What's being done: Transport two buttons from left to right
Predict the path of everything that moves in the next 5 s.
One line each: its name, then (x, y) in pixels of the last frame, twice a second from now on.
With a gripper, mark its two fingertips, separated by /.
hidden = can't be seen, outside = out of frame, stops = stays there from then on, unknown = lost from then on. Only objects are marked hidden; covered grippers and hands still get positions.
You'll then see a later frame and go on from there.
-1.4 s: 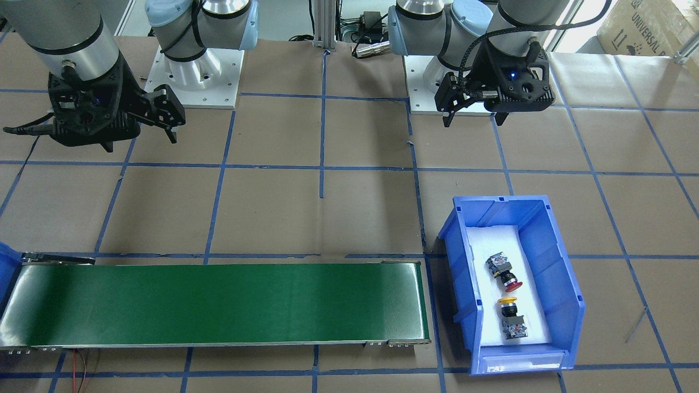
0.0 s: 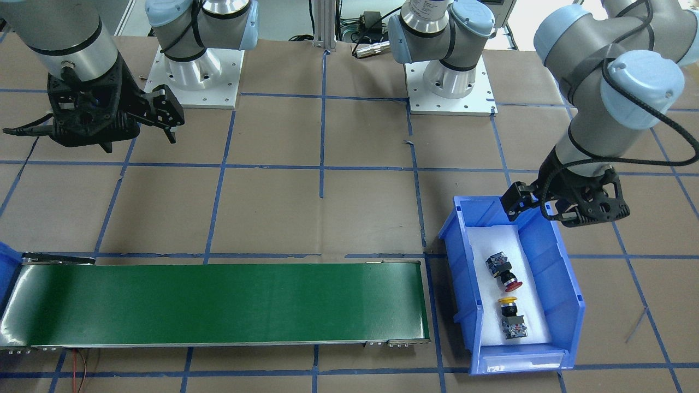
yellow-capped push button: (511, 318) (511, 318) (511, 318) (511, 318) (511, 318) (512, 317) (520, 311) (526, 306) hidden hidden hidden
robot's left gripper: (554, 208)/(509, 215) (552, 257)/(509, 263) (540, 277)/(498, 282) (534, 287)/(493, 290) (534, 302)/(494, 304) (530, 306)/(492, 309) (518, 307)/(503, 308) (533, 286)/(517, 287) (500, 248)/(483, 251) (437, 266)/(421, 270) (406, 286)/(391, 291)

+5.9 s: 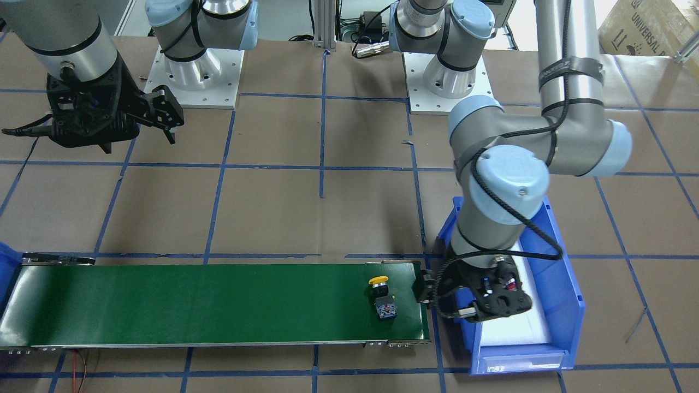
yellow-capped push button: (382, 298) (376, 298) (370, 298) (363, 298) (357, 298) (349, 298) (342, 298) (334, 298) (329, 298) (323, 298) (316, 299)
red-capped push button: (503, 272) (503, 272) (503, 272) (503, 272) (503, 272) (503, 272) (503, 272) (504, 272) (509, 274) (513, 266) (517, 259)
robot's left gripper: (473, 293)/(426, 303) (565, 282)/(520, 288) (563, 252)/(523, 259) (550, 245)/(513, 254) (533, 248)/(498, 257) (524, 255)/(492, 263) (520, 261)/(488, 269) (512, 265)/(483, 272) (509, 269)/(494, 273) (536, 251)/(518, 255) (516, 248)/(496, 254)
robot's right gripper: (169, 138)/(110, 146) (169, 138)/(110, 146) (169, 138)/(110, 146) (170, 138)/(110, 146) (172, 139)/(112, 147) (177, 142)/(118, 151) (183, 149)/(124, 159) (214, 170)/(158, 183) (260, 220)/(209, 236) (277, 275)/(224, 284) (295, 289)/(244, 295)

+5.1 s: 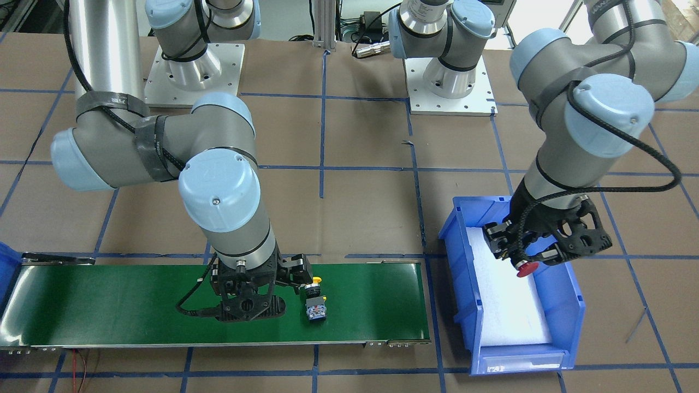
yellow-capped push button: (315, 299) hidden hidden hidden hidden (198, 319) hidden hidden hidden hidden hidden
red-capped push button: (518, 257) (477, 272) (436, 288) (400, 302) (396, 305) (392, 308) (385, 309) (379, 308) (372, 308) (365, 308) (359, 308)
robot's left gripper: (497, 251)/(478, 257) (434, 268)/(416, 276) (410, 284)/(392, 290) (408, 291)/(389, 298) (406, 296)/(387, 302) (426, 289)/(382, 304) (475, 273)/(429, 285) (517, 218)/(468, 228) (522, 171)/(472, 181) (517, 159)/(468, 168) (514, 155)/(463, 161)
robot's right gripper: (301, 290)/(251, 296) (310, 299)/(263, 306) (317, 299)/(270, 306) (306, 303)/(272, 310) (292, 309)/(272, 314) (223, 321)/(200, 327) (114, 291)/(88, 297) (4, 259)/outside outside outside outside

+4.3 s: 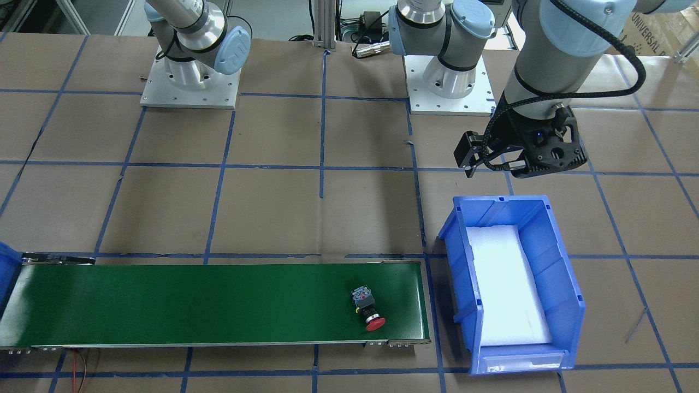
red-capped push button: (368, 308) (362, 308) (355, 309) (348, 309) (339, 309) (332, 309) (325, 309) (319, 309) (309, 309) (304, 310) (297, 310)
robot's left gripper: (518, 163)/(469, 172) (514, 156)/(464, 164) stops
robot's right gripper: outside outside outside outside outside outside outside outside (84, 278)/(29, 298) (189, 264)/(141, 277) (247, 273)/(202, 276)

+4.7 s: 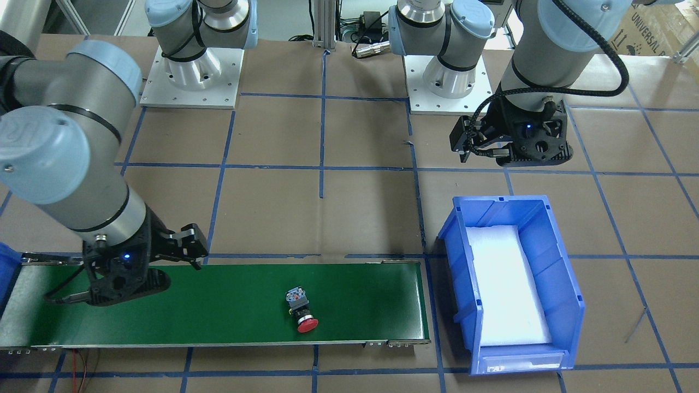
red-capped push button: (301, 310) (294, 311) (286, 311) (278, 311) (269, 311) (228, 314) (143, 321) hidden hidden hidden hidden
robot's right gripper: (217, 265)/(171, 274) (268, 283)/(224, 286) (283, 301)/(238, 305) (284, 303)/(238, 307) (283, 307)/(241, 313) (264, 315)/(242, 318) (177, 325)/(154, 330) (44, 302)/(18, 309) outside outside outside

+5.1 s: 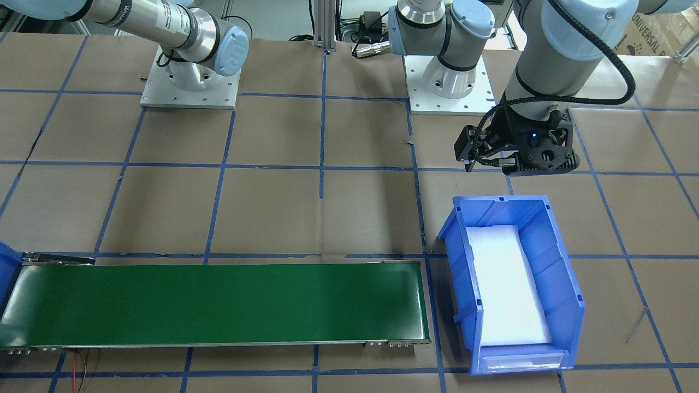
robot's left gripper: (520, 165)/(469, 168) (519, 166)/(468, 169) (519, 168)/(468, 171) (522, 159)/(470, 163) (525, 148)/(472, 151) (525, 149)/(472, 152) (525, 149)/(472, 152) (523, 150)/(471, 153) (523, 150)/(470, 153) (516, 152)/(464, 155) (507, 157)/(457, 158)
robot's right gripper: outside outside outside outside outside outside outside (115, 252)/(52, 271) (151, 192)/(90, 207) (152, 147)/(93, 154) (173, 141)/(114, 150)

